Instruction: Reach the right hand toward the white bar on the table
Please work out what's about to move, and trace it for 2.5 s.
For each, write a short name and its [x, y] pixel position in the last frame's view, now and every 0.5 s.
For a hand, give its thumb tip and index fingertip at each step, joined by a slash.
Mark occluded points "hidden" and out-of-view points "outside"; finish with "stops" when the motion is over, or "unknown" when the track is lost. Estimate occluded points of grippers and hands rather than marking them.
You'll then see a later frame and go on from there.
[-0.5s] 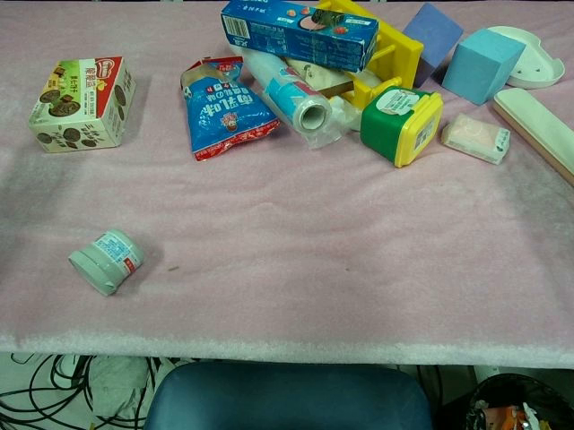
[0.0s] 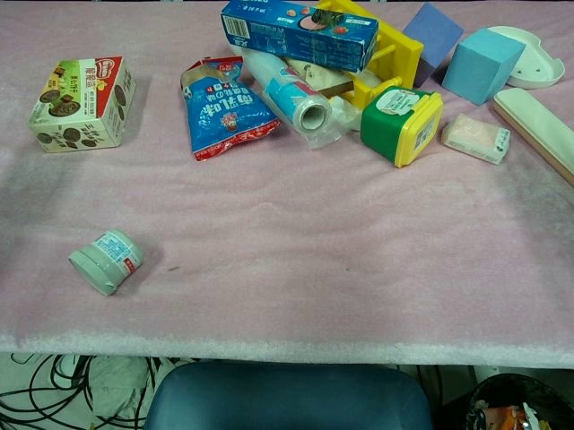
right black robot hand: outside outside [525, 168]/[519, 48] [518, 168]/[515, 68] [538, 166]/[537, 89] [549, 164]/[546, 111]

